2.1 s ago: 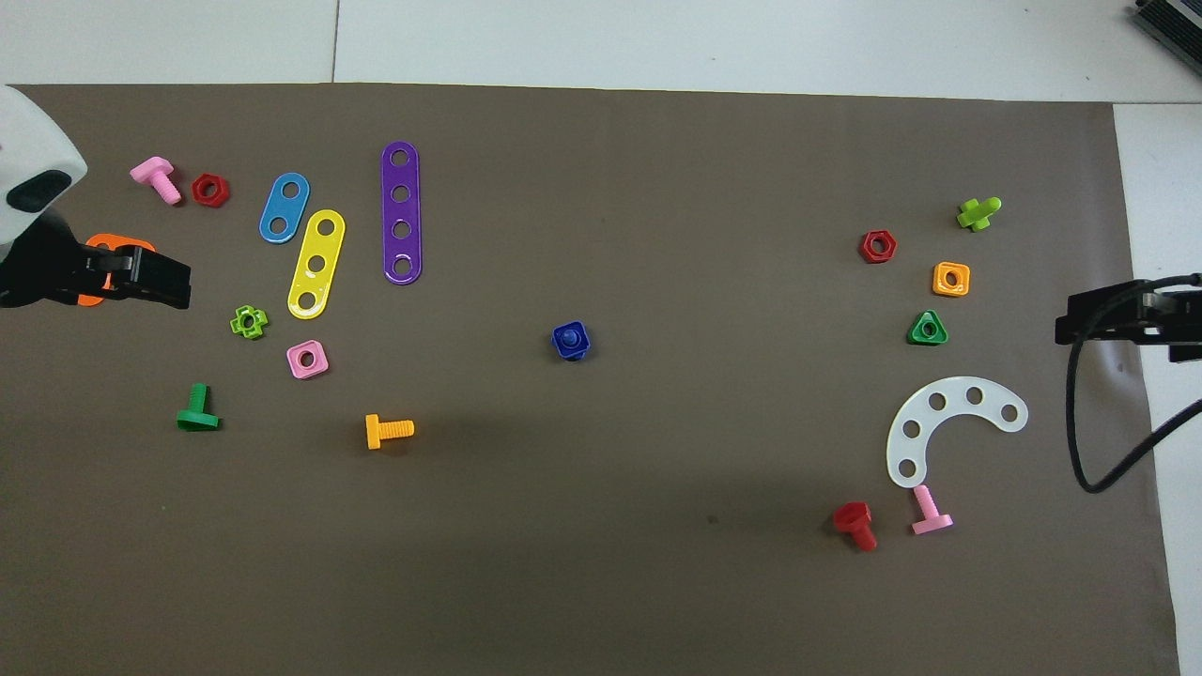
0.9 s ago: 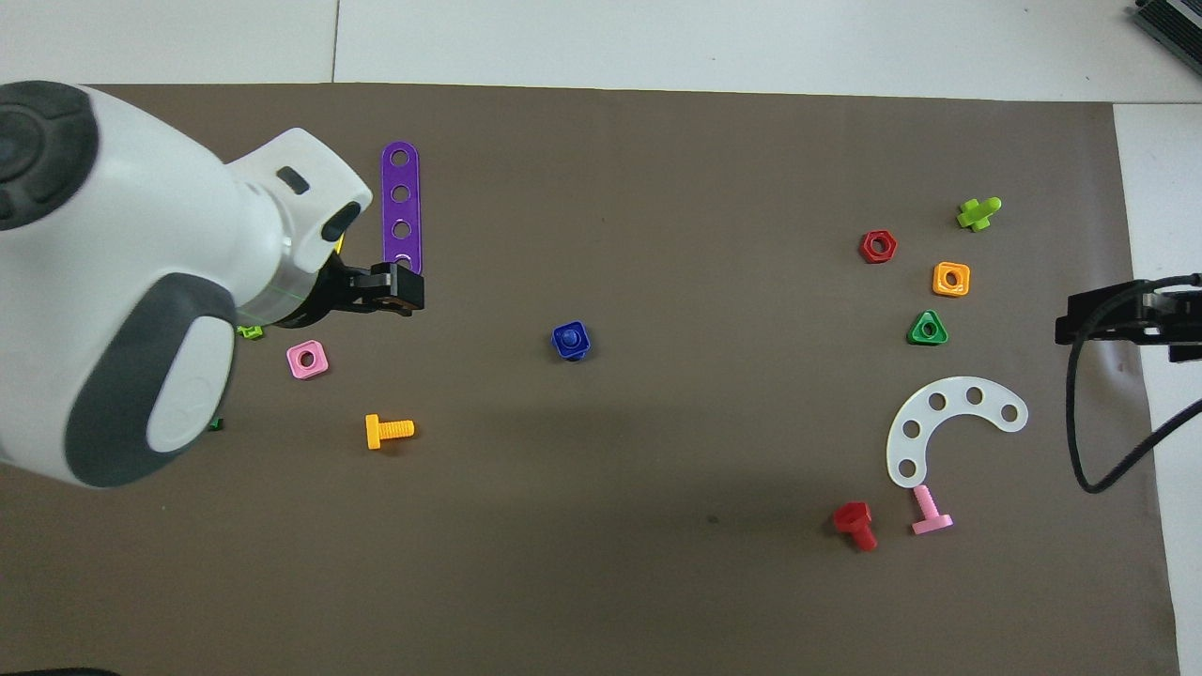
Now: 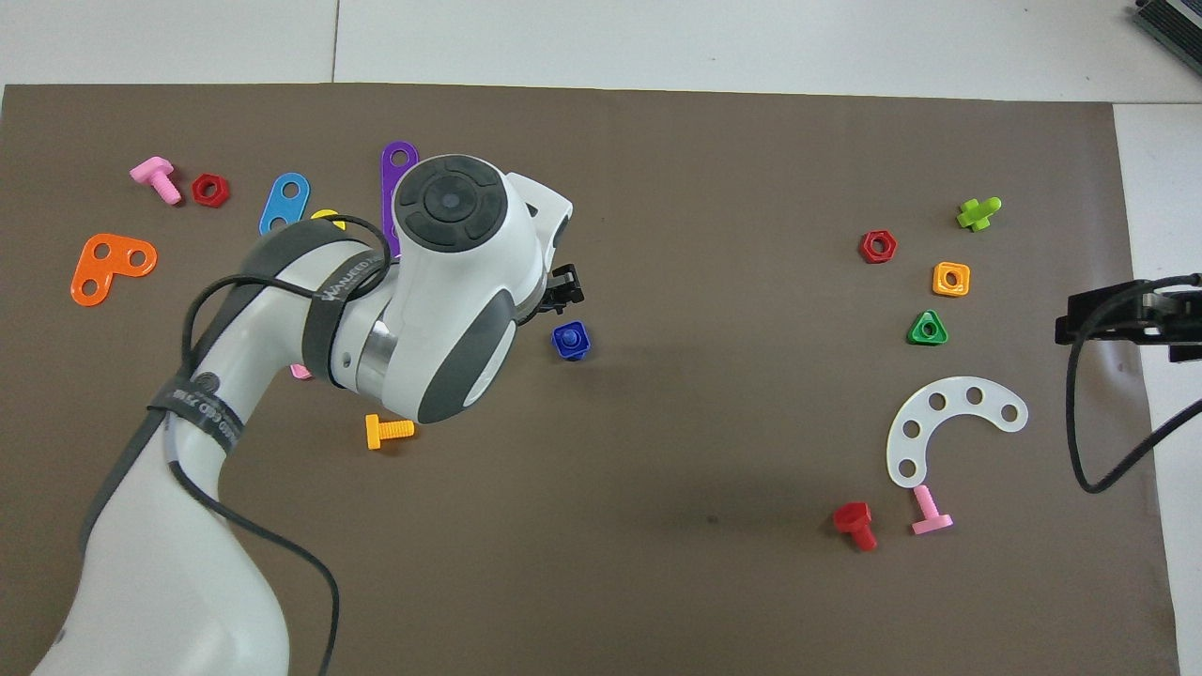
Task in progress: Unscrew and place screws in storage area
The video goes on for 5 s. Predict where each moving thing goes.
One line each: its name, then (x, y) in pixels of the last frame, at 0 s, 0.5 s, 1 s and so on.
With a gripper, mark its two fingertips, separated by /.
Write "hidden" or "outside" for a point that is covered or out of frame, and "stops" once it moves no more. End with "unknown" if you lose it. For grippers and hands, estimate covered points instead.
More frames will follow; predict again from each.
blue square nut: (571, 338) (571, 338) (571, 338) (571, 338) (571, 338) hidden hidden hidden hidden (510, 283) (396, 251)
robot's left gripper: (556, 302)/(487, 323) (585, 301)/(527, 324) (586, 308)/(535, 328) (588, 318)/(542, 336) (590, 326)/(549, 341) (587, 330)/(551, 343) (585, 330)/(554, 342) (585, 328)/(555, 339) (584, 323)/(552, 335) (520, 270)/(486, 282) (413, 247)/(378, 250)
robot's right gripper: (1174, 347)/(1066, 331) (1174, 347)/(1066, 331) (1174, 347)/(1066, 331) (1174, 347)/(1066, 331) (1174, 347)/(1066, 331) (1174, 347)/(1066, 331) (1174, 347)/(1066, 331) (1174, 347)/(1066, 331) (1177, 347)/(1069, 331) (1136, 321)/(1032, 308) (865, 271)/(782, 256)

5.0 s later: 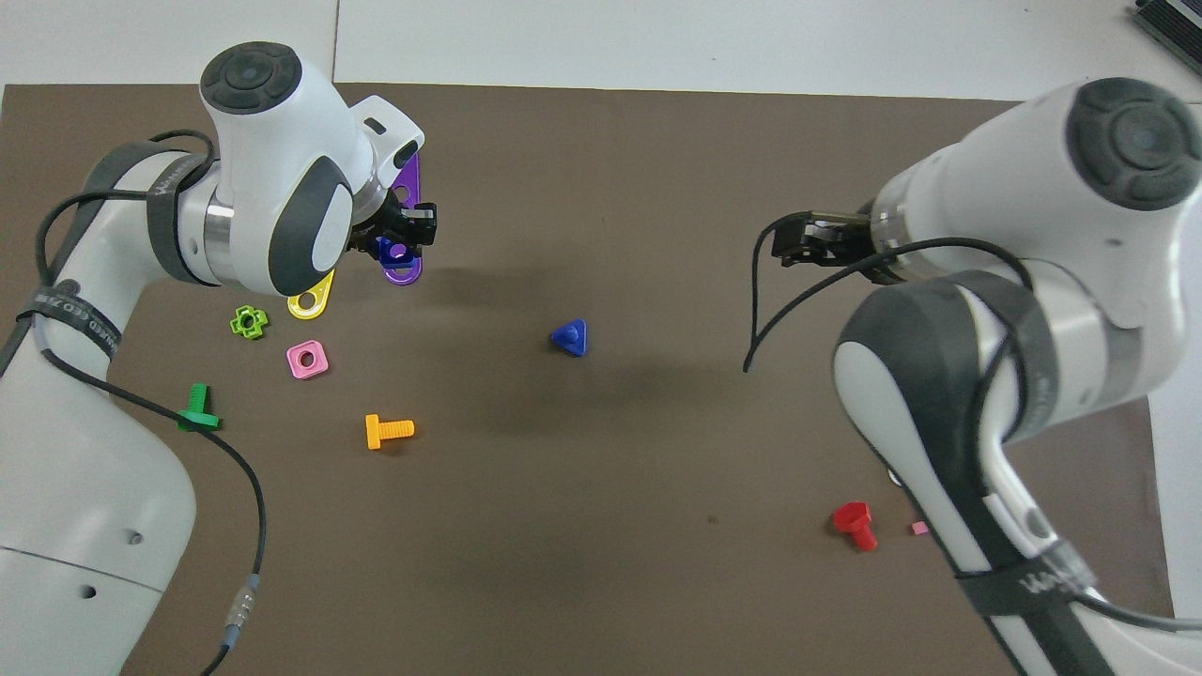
blue square nut: (396, 250) (384, 286) (372, 306) stops
blue triangle-head screw: (571, 340) (571, 340) (571, 340) hidden hidden hidden hidden hidden (773, 281) (866, 301) (872, 322)
robot's left gripper: (414, 246)/(379, 249) (402, 289)/(369, 286) (385, 306)/(340, 298) (349, 277)/(279, 269) (223, 270)/(133, 264) (113, 289)/(15, 287) (124, 288)/(24, 289) (122, 304)/(21, 305) (113, 279)/(10, 280) (69, 250)/outside (96, 255)/outside
robot's right gripper: (873, 271)/(790, 257) (662, 297)/(592, 281) (609, 320)/(545, 309) (601, 328)/(563, 323) (596, 329)/(560, 324) (590, 337)/(557, 333) (581, 336)/(566, 334) (597, 321)/(584, 319) (813, 267)/(797, 264) (883, 303)/(869, 302) (895, 318)/(881, 317)

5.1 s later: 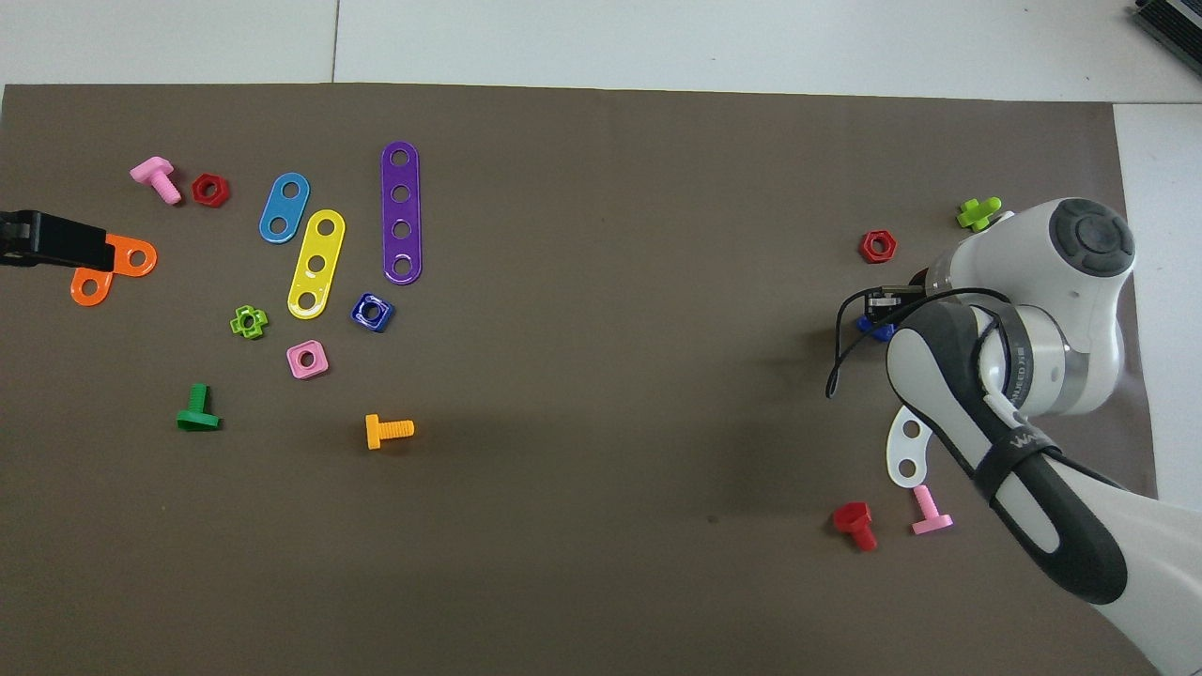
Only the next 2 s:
robot's left gripper: (97, 255)/outside (122, 257)/(8, 254) (134, 264)/(24, 262) stops
robot's right gripper: (895, 320)/(877, 319) (937, 303)/(869, 297) (1109, 310)/(1020, 293) outside/(1132, 320) outside/(1111, 322)

